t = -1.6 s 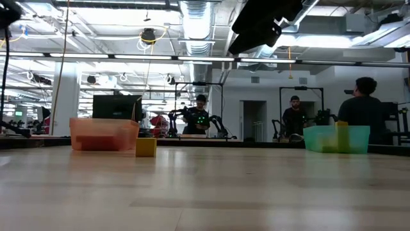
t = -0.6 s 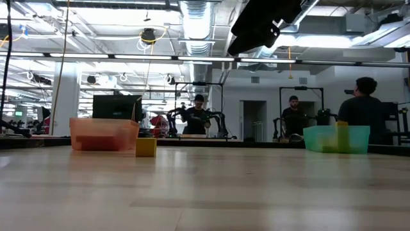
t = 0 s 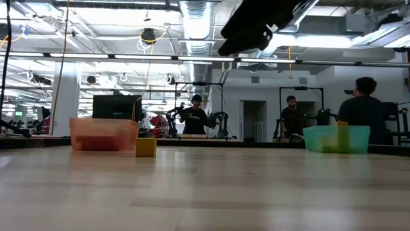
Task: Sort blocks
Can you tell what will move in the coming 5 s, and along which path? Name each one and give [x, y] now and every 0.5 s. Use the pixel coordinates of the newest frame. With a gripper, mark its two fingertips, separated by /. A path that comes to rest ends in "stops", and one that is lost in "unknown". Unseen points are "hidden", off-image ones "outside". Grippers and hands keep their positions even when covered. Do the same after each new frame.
yellow cube block: [146, 147] [146, 147] [146, 147] [146, 147] [146, 147] [149, 147] [157, 147] [161, 147] [161, 147] [162, 147] [169, 138]
robot's left gripper: outside outside [24, 7]/outside [57, 59]/[15, 50] [76, 74]/[46, 70] [124, 109]/[114, 113] [146, 140]/[141, 146] [153, 124]/[149, 127] [161, 142]/[154, 148] [164, 149]/[160, 153] [168, 144]/[163, 147]
robot's right gripper: [223, 36]/[222, 54] [191, 82]/[195, 90] [172, 106]/[179, 110] [160, 110]/[169, 114] [156, 116]/[164, 120] [171, 133]/[178, 135] [189, 148]/[194, 146] [192, 150]/[196, 148] [190, 149]/[195, 147] [190, 148]/[195, 147] [183, 141]/[193, 140]

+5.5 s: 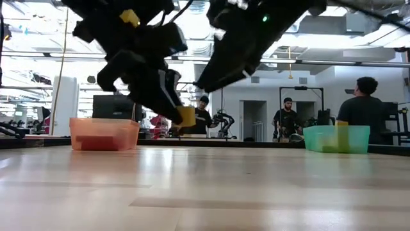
yellow cube block: [184, 117] [204, 81] [206, 76] [208, 73] [208, 74] [211, 73] [230, 71] [263, 62] [289, 61] [302, 74] [323, 99]
robot's left gripper: [185, 120]/[180, 122] [206, 84]/[203, 84] [213, 74]/[210, 73] [210, 76]/[207, 75] [209, 78]/[206, 75] [208, 80]/[202, 76] [180, 71]/[174, 70] [139, 74]/[132, 74] [135, 68]/[117, 63] [132, 62]/[110, 56] [133, 62]/[110, 57]
robot's right gripper: [197, 91]/[205, 95] [206, 70]/[212, 78] [209, 72]/[214, 79] [208, 72]/[214, 78] [210, 74]/[213, 76] [212, 74]/[215, 76] [228, 81]/[230, 81] [260, 58]/[263, 58] [288, 57]/[293, 57] [299, 72]/[305, 71] [321, 99]/[327, 96]

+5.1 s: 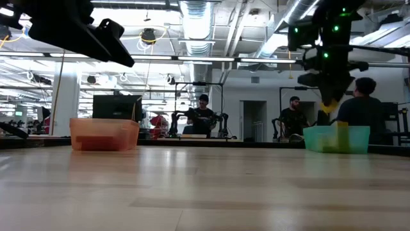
yellow cube block: [329, 105] [341, 119] [351, 142] stops
robot's left gripper: [132, 62]/[109, 58] [131, 67]/[109, 63] [131, 67]/[108, 63] [113, 26]/[86, 10] outside [71, 15]/outside [55, 33]/[10, 8] [58, 40]/[16, 19] [59, 44]/[18, 26] [58, 50]/[17, 32] [59, 49]/[18, 34]
robot's right gripper: [327, 105]/[333, 102] [339, 122]/[347, 120] [331, 121]/[346, 117] [305, 79]/[317, 84] outside/[281, 5] outside outside/[293, 18] [335, 27]/[317, 44] [322, 50]/[313, 58] [329, 60]/[323, 66] [335, 53]/[330, 59]

